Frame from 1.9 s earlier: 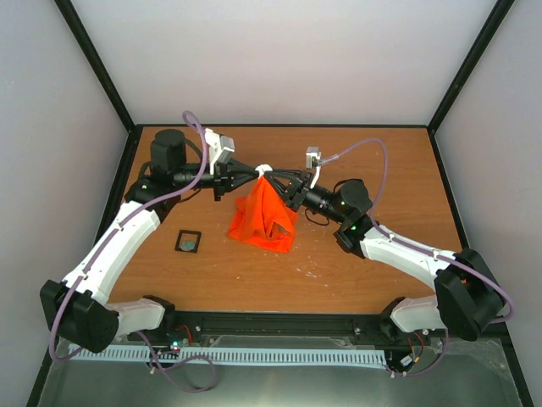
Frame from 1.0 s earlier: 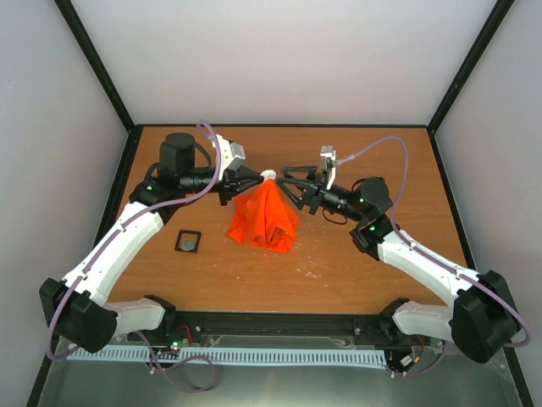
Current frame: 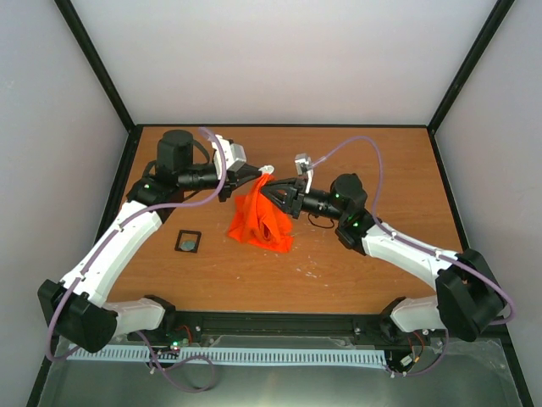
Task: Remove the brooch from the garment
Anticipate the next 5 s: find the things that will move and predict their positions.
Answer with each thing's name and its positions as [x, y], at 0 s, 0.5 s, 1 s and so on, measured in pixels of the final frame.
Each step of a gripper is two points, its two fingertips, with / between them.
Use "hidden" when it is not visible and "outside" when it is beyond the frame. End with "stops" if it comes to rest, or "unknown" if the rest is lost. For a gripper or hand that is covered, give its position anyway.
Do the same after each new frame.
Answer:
orange garment: [261, 218] [261, 218] [260, 218] [262, 223] [263, 230] stops
robot's left gripper: [261, 172]/[261, 173] [256, 176]/[256, 177] [255, 174]/[256, 175] [249, 158]/[250, 159] [262, 154]/[262, 154] [264, 165]/[264, 165] stops
robot's right gripper: [261, 190]/[263, 186] [264, 193]/[274, 180] [255, 193]/[256, 192] [259, 195]/[261, 192] [286, 182]/[304, 157] [274, 180]/[284, 162] [273, 170]/[278, 161] [269, 168]/[274, 160] [271, 165]/[275, 160] stops

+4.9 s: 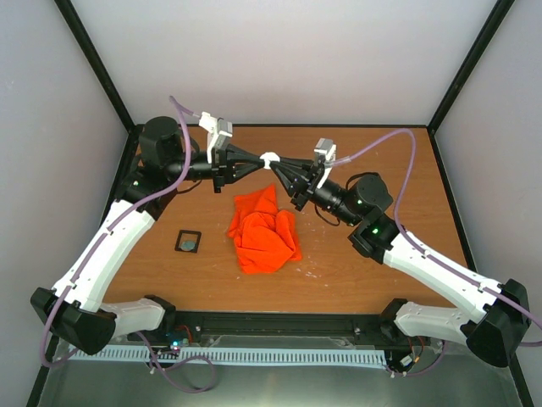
round white brooch: [269, 160] [268, 158] [262, 160] [238, 174] [220, 184] hidden hidden hidden [189, 240] stops
robot's left gripper: [264, 162]/[264, 163] [263, 162]/[263, 162] [262, 161]/[262, 161] [261, 164]/[261, 165] [198, 206]/[198, 207] [186, 237]/[187, 237] [184, 239]/[186, 244] [193, 226]/[201, 242] [184, 175]/[209, 194] [153, 177]/[181, 182] [155, 187]/[184, 191]
robot's right gripper: [272, 162]/[274, 160] [272, 160]/[274, 157] [276, 156]/[281, 152] [280, 154]/[294, 148] [314, 159]/[335, 154] [314, 165]/[335, 161] [313, 168]/[333, 164] [314, 168]/[337, 164] [380, 182]/[412, 195] [409, 203]/[438, 223] [387, 195]/[417, 205]

